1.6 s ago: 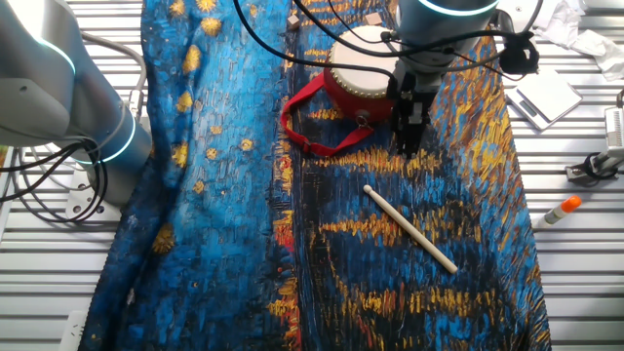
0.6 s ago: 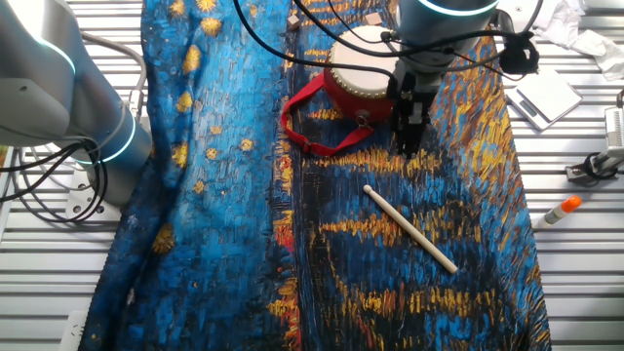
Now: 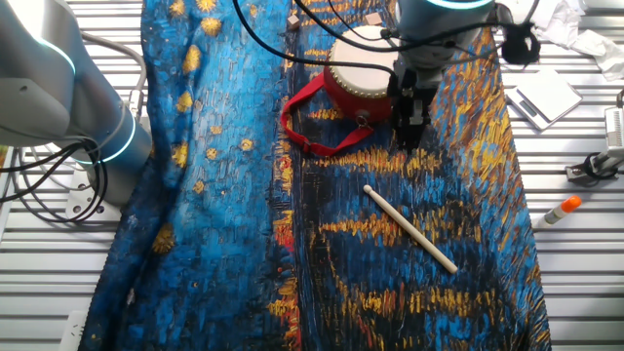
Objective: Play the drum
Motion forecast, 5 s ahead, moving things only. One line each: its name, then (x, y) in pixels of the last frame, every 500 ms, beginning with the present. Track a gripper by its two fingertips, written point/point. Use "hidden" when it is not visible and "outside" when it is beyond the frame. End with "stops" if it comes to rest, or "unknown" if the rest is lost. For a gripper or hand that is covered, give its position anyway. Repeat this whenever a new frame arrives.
gripper: (394, 108)/(401, 151) (395, 125)/(399, 141) (397, 132)/(397, 134) (409, 149)/(409, 149) (416, 156)/(416, 156) stops

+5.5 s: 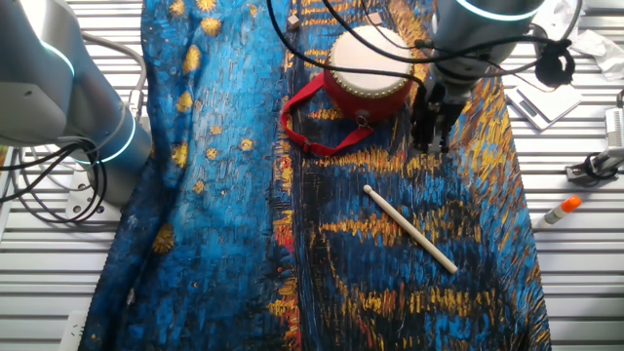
gripper: (416, 152)/(416, 152) (415, 154)/(415, 154) (397, 180)/(397, 180) (417, 223)/(417, 223) (431, 224)/(431, 224) (435, 230)/(435, 230) (433, 231)/(433, 231) (433, 225)/(433, 239) (430, 226)/(430, 255) (430, 234)/(430, 252) (430, 239)/(430, 247)

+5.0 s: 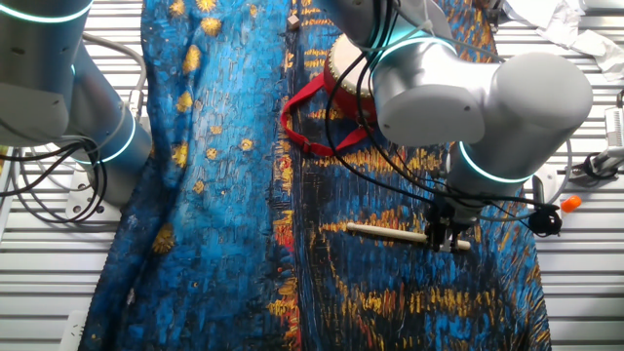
wooden drumstick: (409, 236) (409, 236) (409, 236) (412, 225) (416, 214) (419, 203) (423, 192) (427, 178) (431, 165) (435, 143) (439, 122)
gripper: (430, 239)/(430, 247) (430, 240)/(430, 247) (430, 240)/(430, 247) (430, 240)/(430, 247) (434, 233)/(434, 239) (445, 204)/(445, 210) (451, 188)/(452, 194) (452, 184)/(452, 191) (455, 170)/(455, 176) (459, 146)/(458, 151) (464, 125)/(463, 130)

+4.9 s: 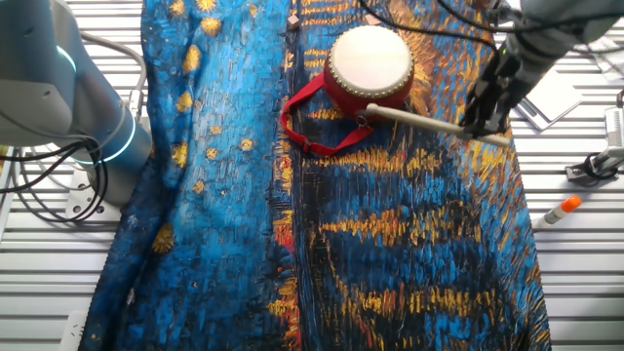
wooden drumstick: (438, 125) (443, 109) (447, 98) (450, 88) (447, 81) (444, 74) stops
gripper: (462, 131)/(461, 137) (467, 116)/(466, 122) (470, 106)/(470, 111) (471, 96)/(471, 101) (469, 89)/(468, 94) (465, 80)/(465, 85) stops

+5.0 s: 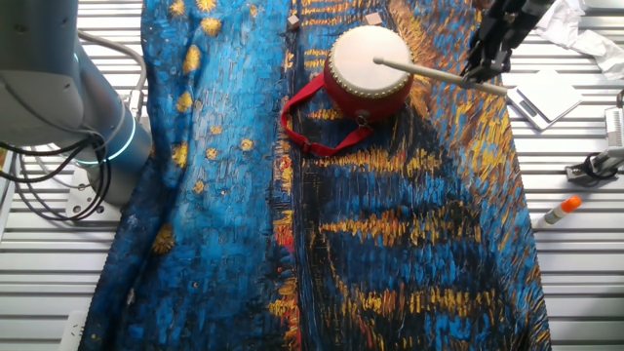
wooden drumstick: (441, 75) (438, 80) (441, 81) (451, 70) (461, 60) (457, 64) (453, 68) (450, 73) (449, 78) stops
gripper: (462, 82)/(462, 87) (459, 84)/(460, 89) (462, 82)/(463, 87) (474, 70)/(476, 75) (492, 52)/(493, 57) (490, 53)/(491, 58) (473, 73)/(473, 78) (469, 79)/(469, 84) (467, 83)/(467, 87) stops

